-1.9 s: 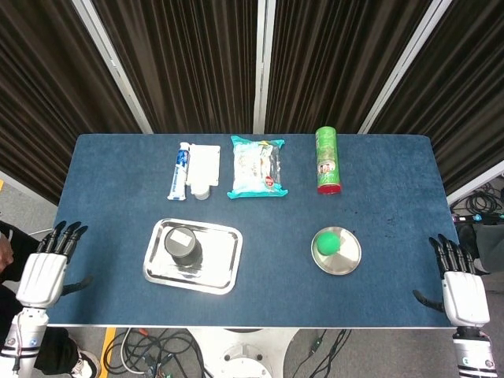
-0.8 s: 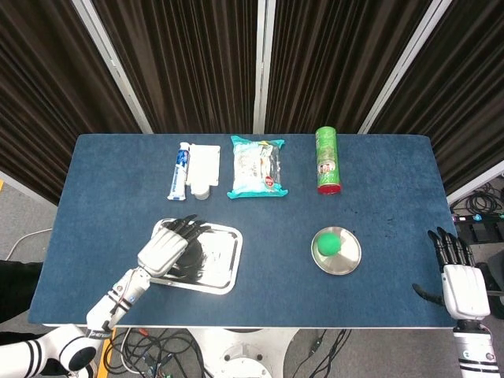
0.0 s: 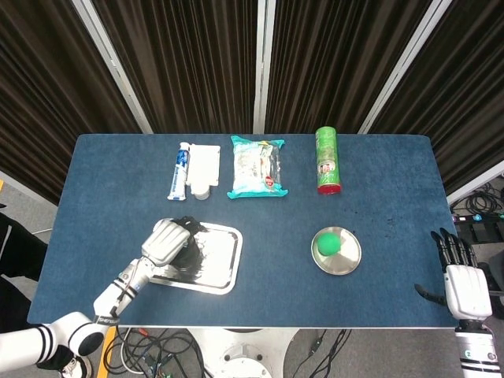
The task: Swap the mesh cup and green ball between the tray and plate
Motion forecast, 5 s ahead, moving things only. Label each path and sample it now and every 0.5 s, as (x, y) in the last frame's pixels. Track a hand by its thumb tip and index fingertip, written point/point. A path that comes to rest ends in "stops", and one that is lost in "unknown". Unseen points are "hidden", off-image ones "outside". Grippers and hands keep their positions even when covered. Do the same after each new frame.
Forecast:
black mesh cup: (184, 247) (197, 239) (239, 225) (261, 219) (266, 217) stops
left robot hand: (191, 265)/(206, 230) (205, 254)/(217, 224) (248, 239)/(262, 214) (270, 230)/(285, 207) (274, 227)/(290, 202) (258, 231)/(275, 199) (193, 242)/(204, 200) (138, 256)/(137, 212) (130, 264)/(126, 221) stops
right robot hand: (415, 285)/(432, 232) (417, 285)/(434, 232) (422, 286)/(440, 234) (424, 287)/(444, 235) (423, 287)/(444, 235) (418, 285)/(437, 232) (396, 273)/(402, 220) (354, 264)/(345, 212) (333, 263)/(321, 222) (327, 263)/(320, 237) (327, 262)/(323, 240)
human hand: outside outside outside outside outside outside outside outside outside (3, 275)/(10, 267) (15, 224)/(22, 219)

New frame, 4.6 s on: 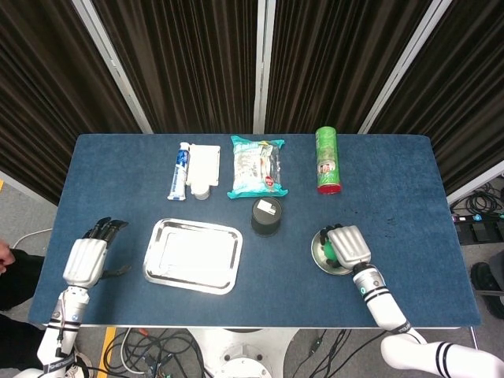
black mesh cup: (266, 217) (266, 217) (266, 217) (266, 217) (266, 217) (266, 217) (266, 217) (266, 216) (271, 212) (298, 212) (340, 239)
green ball: (334, 249) (335, 249) (308, 253) (285, 256) (274, 258) (269, 257) stops
left robot hand: (130, 267)/(128, 224) (131, 267)/(128, 224) (126, 267)/(124, 223) (119, 266)/(118, 222) (112, 267)/(111, 223) (112, 268)/(109, 224) (111, 269)/(108, 225) (109, 269)/(106, 225) (109, 269)/(106, 225) (110, 269)/(108, 225) (113, 268)/(112, 225)
right robot hand: (327, 262)/(322, 240) (328, 261)/(323, 240) (301, 266)/(294, 245) (279, 270)/(270, 250) (271, 272)/(260, 250) (275, 266)/(259, 237) (280, 243)/(263, 202) (264, 227)/(249, 187) (267, 224)/(256, 196) (296, 228)/(284, 194) (340, 255)/(327, 219)
human hand: (4, 271)/(11, 262) (18, 212)/(24, 209) (11, 252)/(17, 244) (7, 277)/(12, 267) (11, 266)/(15, 257) (19, 249)/(24, 241) (10, 276)/(17, 265) (11, 268)/(16, 259) (18, 247)/(23, 241) (10, 267)/(17, 256) (8, 277)/(14, 266)

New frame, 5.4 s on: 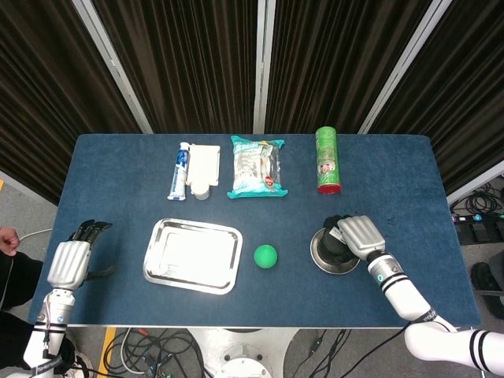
green ball: (265, 256) (265, 256) (265, 256) (265, 256) (265, 256) (265, 256) (265, 257) (255, 257) (217, 247) (197, 249) (203, 249)
left robot hand: (113, 268)/(112, 225) (118, 269)/(117, 226) (151, 277)/(158, 234) (209, 283)/(229, 242) (244, 282)/(270, 245) (261, 279)/(286, 244) (263, 276)/(282, 251) (255, 274)/(270, 252) (217, 265)/(230, 240) (192, 265)/(204, 234) (156, 266)/(159, 225)
right robot hand: (336, 259)/(324, 225) (339, 261)/(324, 215) (357, 247)/(354, 188) (387, 236)/(399, 174) (405, 236)/(423, 176) (414, 239)/(436, 180) (417, 239)/(440, 179) (417, 238)/(440, 179) (417, 239)/(440, 181) (415, 244)/(437, 184) (418, 265)/(440, 208)
human hand: (13, 254)/(17, 246) (18, 256)/(24, 247) (12, 274)/(18, 263) (15, 267)/(21, 258) (19, 261)/(23, 254) (17, 269)/(21, 261) (11, 272)/(17, 264) outside outside outside outside

